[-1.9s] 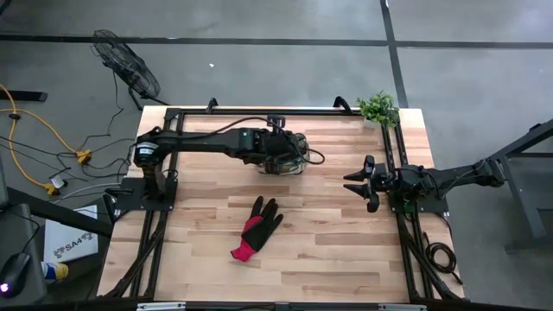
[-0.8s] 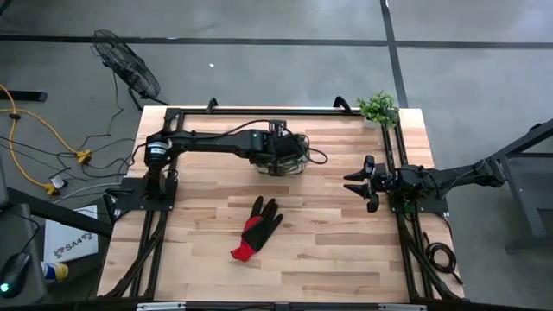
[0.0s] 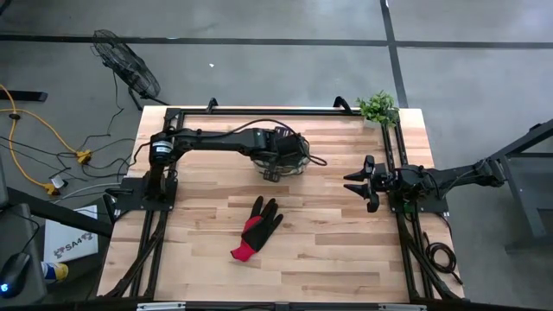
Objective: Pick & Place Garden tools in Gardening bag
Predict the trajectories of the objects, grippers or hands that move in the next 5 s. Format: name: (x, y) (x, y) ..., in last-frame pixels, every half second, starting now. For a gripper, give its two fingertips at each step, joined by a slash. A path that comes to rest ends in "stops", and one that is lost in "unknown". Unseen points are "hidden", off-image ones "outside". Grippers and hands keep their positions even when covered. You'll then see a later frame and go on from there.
robot's left gripper: (285, 156)/(284, 156) (284, 156)/(284, 156) (281, 156)/(281, 156) (281, 157)/(281, 158) (279, 154)/(283, 159) (278, 149)/(285, 158) (274, 144)/(282, 154) (276, 143)/(283, 153) (274, 140)/(281, 151) (278, 146)/(279, 149) (287, 156)/(287, 156)

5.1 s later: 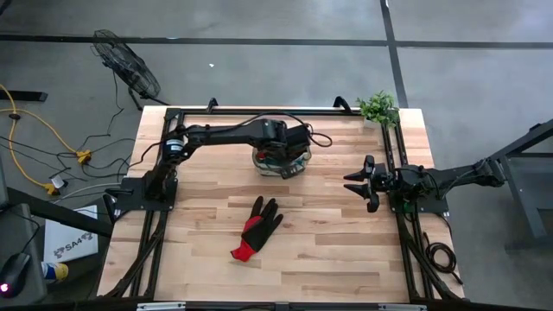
robot's left gripper: (288, 157)/(288, 157) (288, 158)/(288, 158) (286, 149)/(286, 149) (288, 144)/(288, 144) (285, 152)/(285, 152) (282, 156)/(282, 156) (283, 152)/(283, 152) (279, 149)/(279, 149) (270, 153)/(270, 153) (263, 169)/(263, 169) (248, 187)/(248, 187)

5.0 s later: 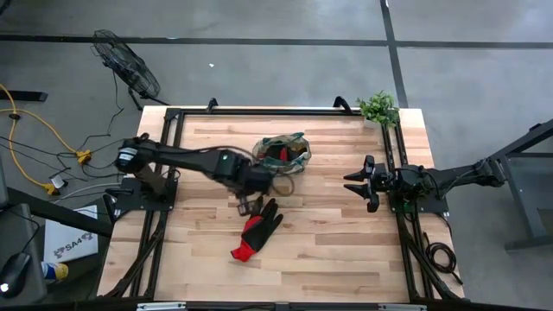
red and black glove: (257, 228) (257, 228) (257, 228) (257, 228) (257, 228) (262, 229) (267, 230) (269, 229) (264, 226) (255, 216) (246, 197)
robot's left gripper: (248, 187)/(248, 187) (236, 207)/(238, 213) (247, 214)/(253, 225) (246, 216)/(255, 227) (247, 223)/(256, 233) (249, 231)/(258, 240) (256, 233)/(260, 239) (261, 234)/(261, 234) (257, 229)/(257, 229) (252, 214)/(252, 214) (246, 193)/(246, 193)

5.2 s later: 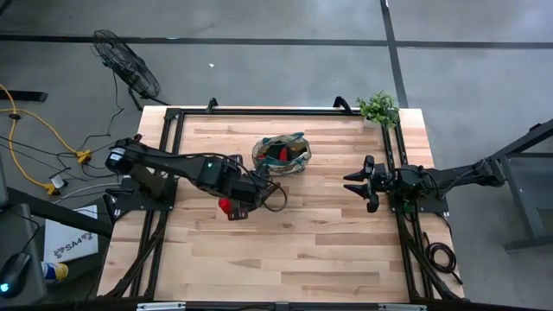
red and black glove: (244, 190) (239, 183) (240, 173) (247, 157) (264, 150) (280, 143) (288, 141) (290, 140) (289, 141) stops
robot's left gripper: (245, 187)/(245, 187) (239, 193)/(239, 193) (238, 174)/(238, 174) (240, 160)/(240, 160) (249, 143)/(249, 143) (267, 138)/(267, 138) (278, 137)/(278, 137) (276, 140)/(276, 140) (273, 142)/(273, 142) (275, 152)/(275, 152) (274, 157)/(274, 157)

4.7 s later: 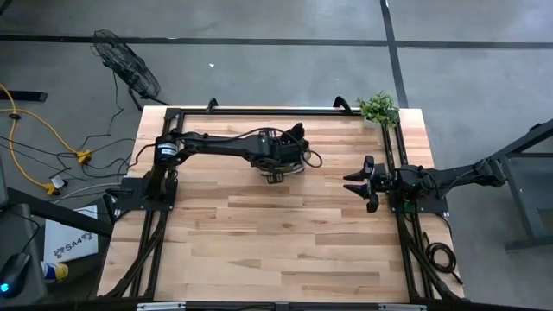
robot's left gripper: (275, 155)/(275, 155) (274, 158)/(274, 158) (272, 148)/(273, 155) (267, 140)/(271, 150) (276, 123)/(279, 130) (279, 127)/(279, 128) (281, 130)/(281, 138) (279, 123)/(281, 136) (285, 121)/(289, 134) (290, 124)/(294, 136) (292, 127)/(295, 134)

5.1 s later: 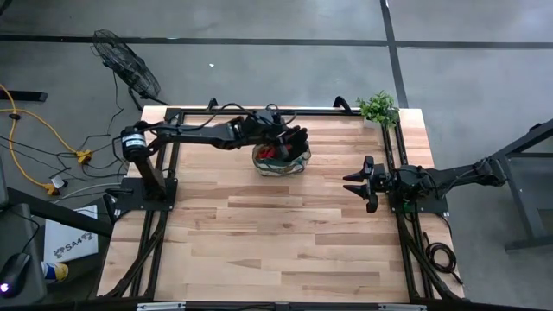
red and black glove: (285, 144) (284, 147) (281, 153) (275, 162) stops
green patterned gardening bag: (282, 155) (281, 156) (279, 160) (277, 168) (275, 171) (274, 167) (274, 162) stops
robot's left gripper: (292, 129)/(294, 135) (293, 136)/(293, 136) (285, 146)/(285, 146) (279, 159)/(279, 159) (278, 167)/(278, 167) (275, 164)/(275, 164) (274, 164)/(274, 164) (277, 161)/(277, 161) (276, 158)/(280, 163) (273, 150)/(280, 158) (279, 154)/(287, 160)

